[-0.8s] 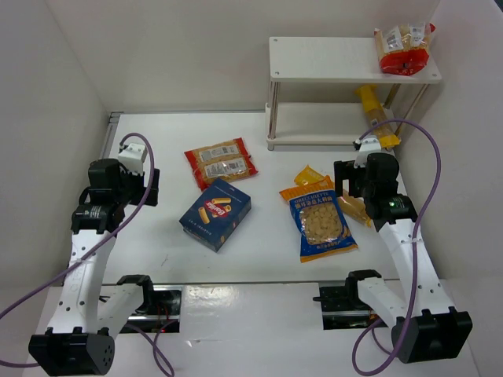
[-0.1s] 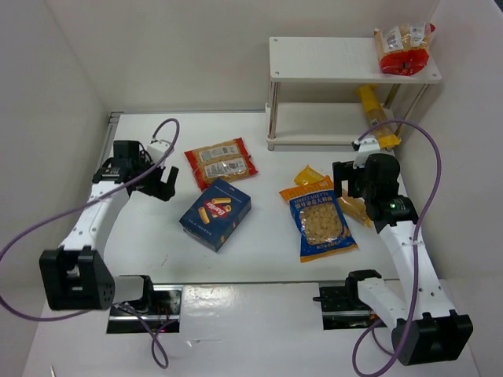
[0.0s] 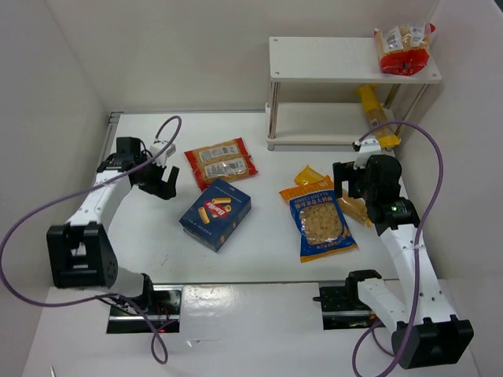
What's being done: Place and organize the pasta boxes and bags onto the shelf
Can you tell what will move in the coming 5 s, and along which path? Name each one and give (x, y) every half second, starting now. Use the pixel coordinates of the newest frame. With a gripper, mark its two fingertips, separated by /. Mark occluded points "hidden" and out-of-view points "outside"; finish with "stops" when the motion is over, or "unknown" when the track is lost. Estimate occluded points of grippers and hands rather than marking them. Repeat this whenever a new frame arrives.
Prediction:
red-edged pasta bag: (221, 163) (221, 163) (221, 163) (224, 164) (227, 165) (225, 164) (213, 163) (202, 161) hidden hidden hidden
robot's left gripper: (154, 184)/(175, 194) (169, 165)/(184, 170) (179, 164)/(194, 164) (191, 158)/(204, 158) (205, 165)/(206, 165) (199, 160)/(199, 160) (195, 145)/(195, 145) (194, 142)/(194, 142) (195, 147)/(195, 147) (200, 147)/(200, 147) (202, 145)/(202, 145)
robot's right gripper: (335, 181)/(364, 176) (334, 185)/(363, 177) (333, 186)/(361, 178) (333, 187)/(361, 178) (332, 187)/(360, 178) (327, 189)/(354, 179) (307, 193)/(329, 175) (255, 194)/(269, 168) (216, 185)/(229, 160) (197, 186)/(213, 162) (188, 188)/(205, 165)

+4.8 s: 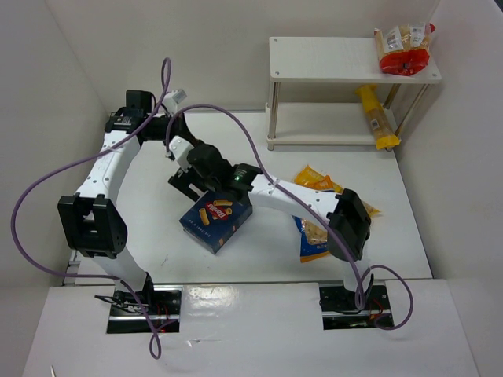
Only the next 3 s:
red-edged pasta bag: hidden hidden hidden (213, 160) (224, 163) (228, 151) (234, 130)
robot's left gripper: (201, 146)/(201, 146) (201, 142)/(201, 142) (201, 140)/(201, 140) (199, 139)/(207, 142) (174, 137)/(192, 140) (152, 162)/(174, 164) (150, 184)/(172, 187)
robot's right gripper: (187, 186)/(204, 163) (199, 185)/(217, 164) (210, 177)/(229, 159) (222, 170)/(225, 167) (244, 174)/(247, 171) (256, 156)/(258, 153) (268, 123)/(271, 119)

